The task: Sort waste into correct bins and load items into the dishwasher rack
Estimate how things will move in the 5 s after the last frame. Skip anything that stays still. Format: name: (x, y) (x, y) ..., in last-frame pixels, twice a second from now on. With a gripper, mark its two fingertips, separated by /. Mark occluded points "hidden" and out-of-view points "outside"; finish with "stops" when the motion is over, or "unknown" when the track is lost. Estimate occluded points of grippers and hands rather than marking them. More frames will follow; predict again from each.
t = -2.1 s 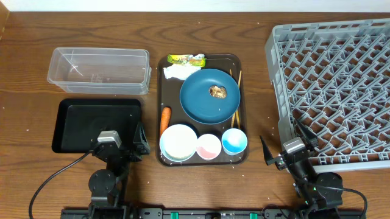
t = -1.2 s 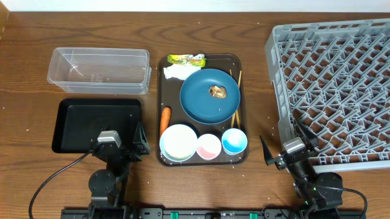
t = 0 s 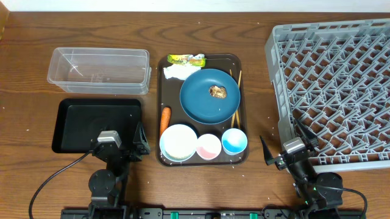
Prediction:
robot's left gripper: (107, 124)/(139, 122) (107, 124)/(139, 122) (107, 124)/(138, 121) (115, 115)/(148, 119) (108, 95)/(144, 98) (128, 85)/(160, 84) (163, 102)/(191, 108) (175, 113)/(204, 129) (178, 124)/(202, 139) (187, 139)/(202, 150) (189, 138)/(198, 145)
robot's right gripper: (261, 136)/(292, 121) (261, 136)/(292, 121) (261, 136)/(292, 121) (258, 137)/(289, 119) (264, 131)/(295, 116) (253, 112)/(280, 102) (263, 80)/(293, 77) (268, 108)/(296, 115) (265, 113)/(293, 120) stops

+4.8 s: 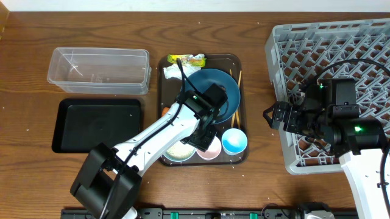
pink cup: (208, 147) (205, 148) (201, 151) (208, 124) (215, 97) (220, 92) (223, 96) (223, 95) (280, 96) (352, 108) (363, 131)
robot's left gripper: (190, 138)/(201, 145) (193, 143)/(194, 144) (188, 146)/(189, 146) (186, 98)/(187, 98) (206, 78)/(206, 78) (220, 93)/(220, 93) (220, 93)/(220, 93) (217, 86)/(223, 92) (185, 65)/(194, 70) stops
robot's right gripper: (265, 113)/(293, 121) (265, 113)/(293, 121) (265, 113)/(293, 120) (263, 107)/(288, 112) (245, 97)/(251, 78) (231, 115)/(231, 92) (231, 113)/(232, 92) (231, 108)/(233, 93) (287, 87)/(295, 87) (351, 111)/(367, 124) (367, 122)/(379, 136)

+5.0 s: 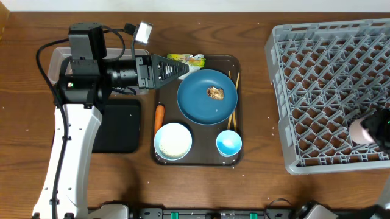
light blue cup: (229, 143) (229, 143) (229, 143) (229, 143) (229, 143) (227, 142) (228, 142) (226, 119) (230, 90) (238, 92) (240, 94)
robot's left gripper: (183, 65)/(193, 70) (183, 66)/(193, 71) (186, 67)/(195, 73) (193, 117)/(215, 129) (206, 129)/(220, 139) (211, 132)/(217, 137) (218, 136)/(218, 137) (212, 124)/(212, 125) (220, 84)/(220, 84) (234, 91)/(234, 92) (235, 92)/(235, 92)
robot's right gripper: (367, 122)/(379, 136) (361, 114)/(375, 135) (360, 110)/(374, 129) (352, 95)/(367, 112) (349, 96)/(366, 114) (349, 96)/(366, 115) (350, 97)/(367, 115) (344, 95)/(361, 110) (307, 89)/(316, 88) (271, 102)/(273, 83) (246, 116)/(246, 92)

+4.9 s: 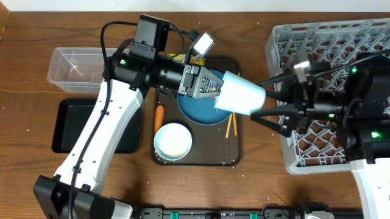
light blue cup: (240, 94) (238, 92) (299, 83) (331, 99) (363, 115) (389, 128) (388, 129) (388, 129) hidden hidden hidden
robot's left gripper: (235, 92)/(235, 92) (234, 90)/(235, 92) (215, 73)/(218, 76) (214, 72)/(217, 75) (214, 72)/(217, 75) (214, 72)/(217, 75) (202, 83)/(215, 86) (170, 91)/(192, 97) (170, 94)/(188, 99) (182, 97)/(183, 97) (181, 92)/(182, 92)
robot's right gripper: (252, 114)/(251, 91) (241, 107)/(243, 91) (298, 92)/(312, 91) (389, 114)/outside outside outside (365, 73)/(379, 90) (315, 86)/(337, 98) (312, 90)/(334, 103) stops

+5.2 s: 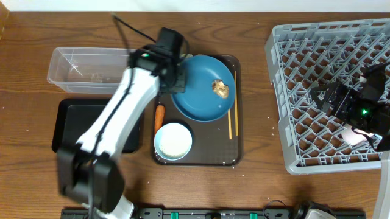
blue plate: (203, 88) (121, 122) (98, 108) (96, 106) (94, 109) (103, 109) (145, 102) (220, 91) (244, 88) (273, 88) (337, 61)
brown food scrap: (220, 88) (135, 123) hidden hidden hidden (131, 129) (132, 131) hidden hidden hidden hidden
robot's left gripper: (169, 83)/(169, 83) (84, 110)/(85, 110) (77, 106)/(77, 106) (74, 101)/(75, 101) (74, 104)/(74, 104) (74, 104)/(75, 105) (122, 83)/(123, 83) (195, 75)/(196, 75) (204, 75)/(205, 76) (201, 71)/(232, 89) (200, 73)/(231, 91)
robot's right gripper: (312, 91)/(334, 104) (312, 91)/(335, 104) (312, 91)/(335, 104) (311, 93)/(334, 105) (311, 93)/(335, 105) (311, 94)/(336, 107) (308, 84)/(328, 91) (269, 97)/(284, 87) (275, 88)/(276, 88) (296, 81)/(296, 81) outside

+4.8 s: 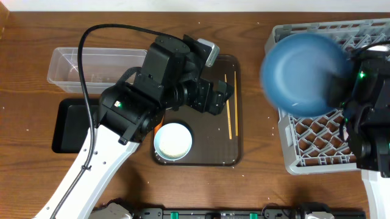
blue plate: (307, 75) (381, 41) hidden hidden hidden hidden (379, 76) stops
robot's left gripper: (201, 71)/(232, 89) (199, 76)/(230, 94) (199, 77)/(230, 95) (197, 80)/(228, 98) (197, 80)/(228, 98) (197, 80)/(228, 98) (197, 80)/(228, 98) (189, 81)/(221, 99) (132, 92)/(169, 102) (132, 96)/(168, 104) (132, 96)/(168, 104)
robot's right gripper: (355, 74)/(355, 74) outside outside outside outside outside (365, 50)/outside (274, 73)/(303, 64) (210, 103)/(225, 97) (219, 100)/(231, 100) (224, 107)/(224, 107)

